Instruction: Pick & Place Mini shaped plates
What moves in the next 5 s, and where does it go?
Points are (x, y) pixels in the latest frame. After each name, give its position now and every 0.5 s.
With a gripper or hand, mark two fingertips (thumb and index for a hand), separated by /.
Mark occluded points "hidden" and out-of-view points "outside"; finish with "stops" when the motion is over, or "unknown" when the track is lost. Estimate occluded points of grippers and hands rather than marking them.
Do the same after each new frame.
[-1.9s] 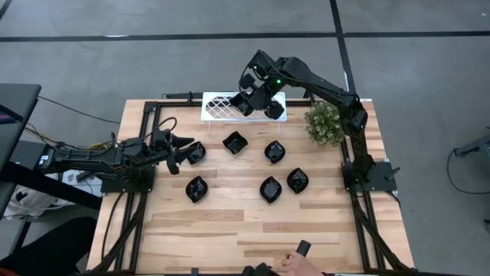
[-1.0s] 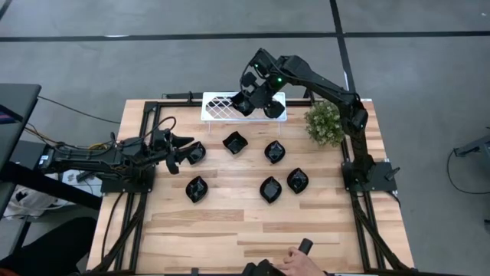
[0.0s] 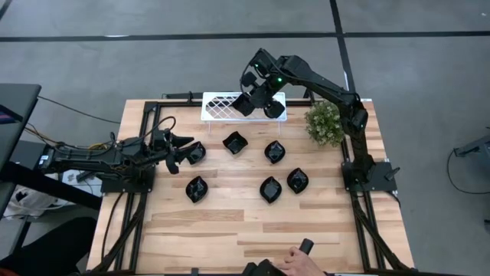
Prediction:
human hand: (292, 250)/(275, 265) (289, 261)/(279, 272) outside outside outside outside outside outside outside outside outside
robot's right gripper: (250, 108)/(248, 107) (247, 109)/(247, 109) (245, 121)/(244, 121) (240, 141)/(240, 141) (245, 141)/(245, 141) (249, 147)/(249, 147) (259, 164)/(259, 163) (258, 159)/(258, 159) (252, 166)/(252, 166) (240, 155)/(241, 155) (238, 154)/(242, 154)

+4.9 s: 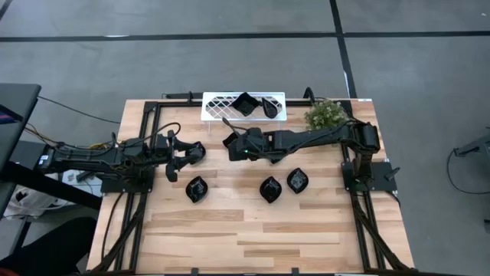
black mini square dish: (235, 143) (235, 143) (235, 143) (235, 143) (235, 143) (235, 143) (236, 143) (235, 143) (233, 145) (228, 155) (222, 160)
robot's right gripper: (238, 154)/(242, 154) (234, 155)/(239, 156) (233, 156)/(237, 158) (235, 155)/(238, 157) (232, 155)/(236, 158) (236, 152)/(240, 155) (235, 153)/(238, 156) (235, 152)/(239, 155) (237, 154)/(238, 154) (235, 162)/(235, 162) (229, 169)/(229, 169)

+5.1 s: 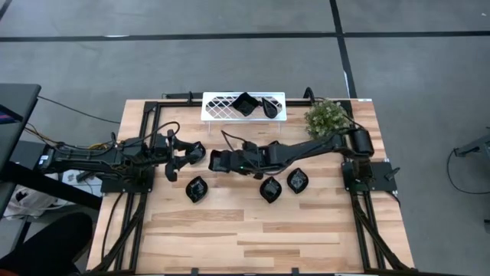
black mini square dish: (220, 161) (227, 136) (237, 109) (244, 95) (245, 96) (242, 99) (243, 101) (244, 103) stops
robot's right gripper: (229, 169)/(229, 169) (232, 147)/(232, 147) (246, 118)/(246, 118) (251, 105)/(251, 105) (252, 106)/(252, 106) (245, 106)/(245, 106) (249, 111)/(249, 111) (251, 113)/(251, 113) (251, 111)/(251, 112) (245, 105)/(247, 107) (236, 97)/(237, 98)

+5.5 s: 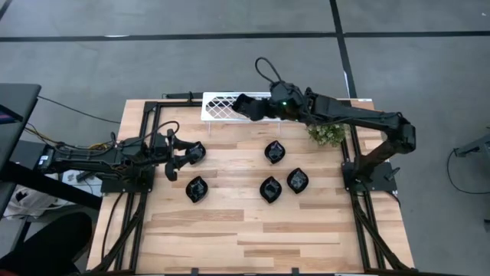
robot's left gripper: (196, 145)/(196, 155) (195, 144)/(196, 154) (195, 144)/(196, 153) (194, 141)/(194, 151) (205, 144)/(207, 152) (210, 142)/(214, 149) (201, 140)/(206, 145) (198, 141)/(204, 145) (198, 143)/(205, 146) (194, 145)/(201, 148) (183, 145)/(191, 147)
robot's right gripper: (253, 103)/(253, 103) (264, 110)/(264, 110) (268, 122)/(268, 122) (272, 135)/(272, 134) (279, 130)/(279, 130) (282, 129)/(282, 129) (290, 128)/(290, 128) (306, 128)/(306, 128) (314, 141)/(314, 141) stops

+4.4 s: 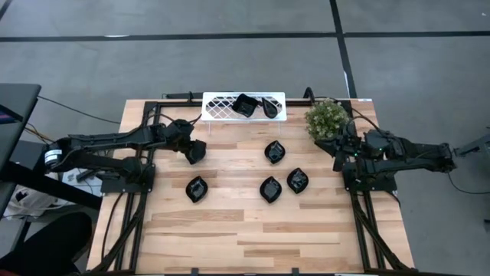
robot's left gripper: (198, 145)/(205, 148) (184, 145)/(192, 147) (179, 152)/(187, 153) (182, 150)/(190, 151) (183, 150)/(191, 150) (181, 147)/(189, 146) (184, 150)/(192, 149) (186, 152)/(194, 151) (186, 151)/(193, 151) (186, 151)/(190, 151) (189, 148)/(189, 148)

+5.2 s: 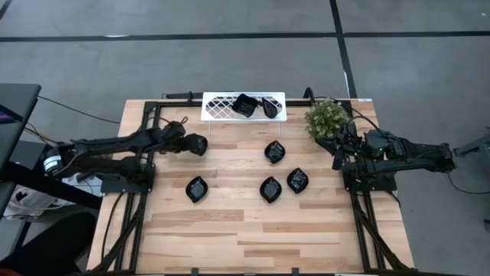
black mini leaf-shaped dish: (198, 145) (206, 149) (214, 153) (217, 139) (212, 116) (215, 107) (217, 101) (218, 105) stops
robot's left gripper: (190, 146)/(190, 146) (195, 150)/(195, 150) (206, 153)/(206, 153) (210, 139)/(210, 139) (205, 117)/(205, 117) (208, 105)/(208, 105) stops

